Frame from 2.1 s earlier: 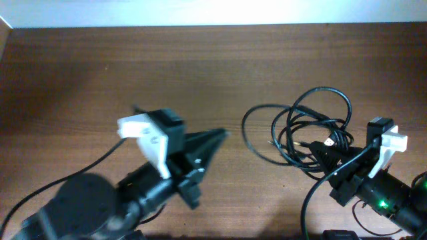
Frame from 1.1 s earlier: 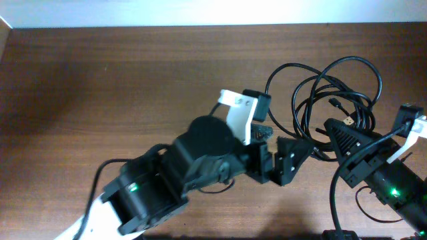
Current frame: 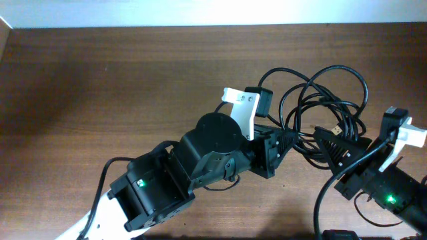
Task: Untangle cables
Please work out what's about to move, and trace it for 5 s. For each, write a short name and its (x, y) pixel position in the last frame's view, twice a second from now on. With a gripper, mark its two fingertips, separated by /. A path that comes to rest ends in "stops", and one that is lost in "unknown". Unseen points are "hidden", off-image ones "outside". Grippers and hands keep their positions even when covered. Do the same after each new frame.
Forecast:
thick black USB cable: (328, 112) (332, 108) (337, 104) (339, 102) (336, 105) (336, 108) (344, 109) (341, 106) (329, 110) (330, 113) (330, 114)
long black cable: (306, 117) (309, 116) (311, 115) (312, 114) (311, 112) (308, 118) (313, 122) (316, 114) (305, 112) (307, 114) (310, 123)
robot's left gripper: (291, 135)/(296, 136) (205, 130)/(219, 134) (252, 116)/(286, 110) (284, 114)/(304, 110) (293, 112)/(294, 112) (274, 124)/(274, 124) (225, 141)/(230, 145) (243, 125)/(279, 126) (289, 119)/(291, 119) (256, 120)/(256, 120) (229, 128)/(251, 131)
robot's right gripper: (315, 133)/(315, 133) (319, 131)/(319, 131) (328, 115)/(328, 115) (322, 122)/(322, 122) (318, 126)/(318, 126) (327, 123)/(327, 122) (342, 112)/(342, 112) (334, 107)/(334, 107) (317, 121)/(317, 121) (322, 122)/(322, 122) (324, 118)/(324, 118)

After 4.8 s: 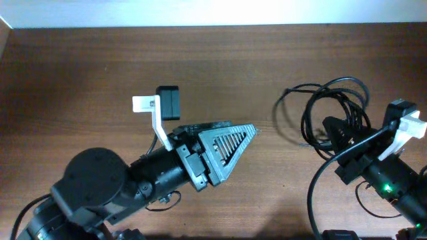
thick black USB cable: (336, 112) (321, 116) (315, 121) (307, 125) (283, 120) (289, 130) (281, 131) (281, 125) (285, 130) (292, 131) (274, 115)
long black cable: (317, 119) (299, 130) (298, 135) (296, 137) (282, 134) (288, 145) (280, 146) (280, 139) (285, 144) (292, 145) (279, 135)
robot's left gripper: (233, 125)/(253, 129) (247, 132)/(269, 132) (293, 127)/(296, 127) (292, 129)/(293, 130) (261, 127)/(261, 127) (270, 134)/(271, 134) (262, 145)/(263, 145) (261, 133)/(261, 133) (267, 138)/(268, 138) (272, 138)/(274, 138) (255, 129)/(256, 128)
robot's right gripper: (325, 120)/(325, 120) (314, 125)/(314, 125) (309, 133)/(309, 133) (305, 138)/(322, 126) (306, 141)/(331, 127) (305, 142)/(328, 128) (317, 138)/(345, 130) (295, 161)/(316, 140) (298, 144)/(308, 136) (304, 139)/(304, 139) (306, 132)/(306, 132)

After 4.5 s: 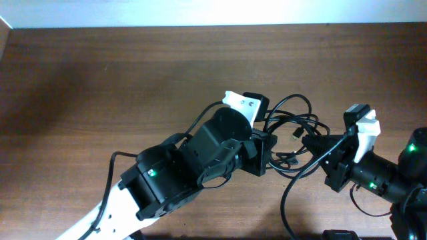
thick black USB cable: (292, 131) (274, 115) (256, 100) (257, 94) (270, 96) (276, 102) (278, 112) (280, 122) (271, 121) (255, 113) (238, 114)
long black cable: (292, 145) (279, 135) (266, 124) (267, 123) (276, 128) (280, 136) (281, 146) (281, 157) (278, 153) (272, 140) (272, 133)
robot's left gripper: (272, 138)/(274, 138) (255, 129)/(256, 128) (234, 116)/(235, 115) (234, 108)/(235, 109) (273, 110)/(274, 111) (203, 94)/(204, 95) (230, 109)/(231, 110) (266, 121)/(267, 122) (279, 125)/(280, 126) (244, 123)/(244, 123) (226, 122)/(227, 121)
robot's right gripper: (304, 139)/(304, 139) (306, 132)/(306, 132) (320, 134)/(326, 133) (314, 136)/(337, 130) (312, 137)/(328, 135) (330, 133)/(344, 137) (294, 138)/(303, 128) (294, 139)/(303, 129) (300, 132)/(310, 126) (305, 129)/(305, 129) (315, 129)/(315, 129)

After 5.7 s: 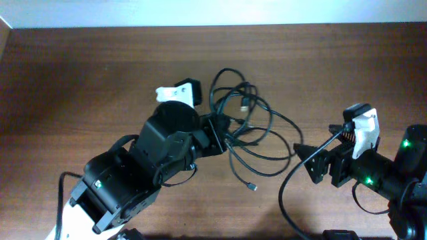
thick black USB cable: (237, 111) (284, 131) (219, 118) (216, 116) (272, 130) (273, 131) (232, 118) (241, 137) (259, 153) (268, 157) (279, 160)
long black cable: (260, 137) (293, 161) (267, 135) (245, 131) (285, 160) (289, 164) (271, 149) (263, 171) (264, 188) (268, 191) (271, 190)
robot's left gripper: (226, 120)/(227, 120) (271, 134)/(272, 135) (209, 127)/(210, 126) (207, 121)/(208, 121) (265, 135)/(266, 135) (271, 141)/(272, 141) (220, 122)/(221, 121) (223, 124)/(224, 124) (259, 154)/(260, 155) (259, 151)/(261, 154) (279, 153)/(281, 159)
robot's right gripper: (295, 146)/(327, 128) (305, 139)/(305, 139) (326, 134)/(326, 134) (307, 139)/(335, 132) (302, 147)/(312, 139) (306, 145)/(310, 142) (308, 145)/(308, 145) (296, 152)/(327, 135) (295, 150)/(311, 137) (298, 147)/(308, 138) (294, 153)/(295, 152)

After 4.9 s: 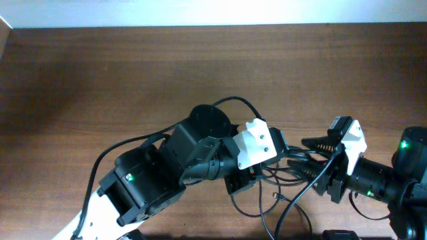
thick black USB cable: (279, 162) (282, 152) (285, 142) (288, 137) (292, 141) (290, 152) (284, 146) (280, 144) (277, 143) (275, 142) (273, 140)
long black cable: (271, 191) (272, 186) (272, 181) (275, 179) (279, 181) (276, 189) (275, 185) (274, 184) (272, 185) (270, 186) (269, 188)
robot's left gripper: (275, 157)/(276, 159) (231, 123)/(265, 156) (223, 128)/(259, 159) (255, 143)/(261, 150) (269, 146)/(272, 150) (276, 150)/(281, 159) (278, 154)/(279, 155) (261, 142)/(262, 143) (260, 146)/(260, 147) (273, 149)/(273, 150) (286, 166)/(286, 167)
robot's right gripper: (289, 160)/(301, 143) (296, 148)/(297, 148) (293, 138)/(293, 138) (292, 142)/(292, 142) (291, 146)/(292, 140) (292, 144)/(292, 142) (289, 146)/(292, 130) (288, 135)/(305, 111) (299, 115)/(320, 101) (298, 116)/(320, 102) (303, 111)/(328, 99)

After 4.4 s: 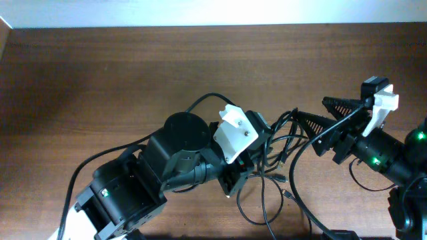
thick black USB cable: (275, 142) (273, 140) (272, 139) (277, 135) (288, 135) (286, 136) (264, 132) (243, 128) (227, 131) (217, 146) (217, 147)
long black cable: (270, 185) (269, 187) (267, 189) (272, 188) (279, 186) (282, 182) (281, 174) (279, 167) (276, 163) (269, 166) (268, 169)
robot's left gripper: (269, 147)/(269, 148) (283, 159)/(283, 160) (277, 155)/(277, 156) (263, 131)/(264, 132) (284, 139)/(285, 139) (267, 143)/(267, 143) (242, 136)/(243, 136) (204, 121)/(205, 121) (211, 115)/(232, 121) (212, 115)/(254, 132) (243, 124)/(268, 145)
robot's right gripper: (299, 115)/(321, 101) (298, 117)/(320, 103) (313, 113)/(343, 108) (289, 160)/(306, 131) (292, 156)/(299, 143) (298, 144)/(298, 144) (332, 130)/(332, 130) (332, 131)/(332, 131) (322, 131)/(322, 130) (304, 137)/(304, 137) (295, 148)/(295, 148)

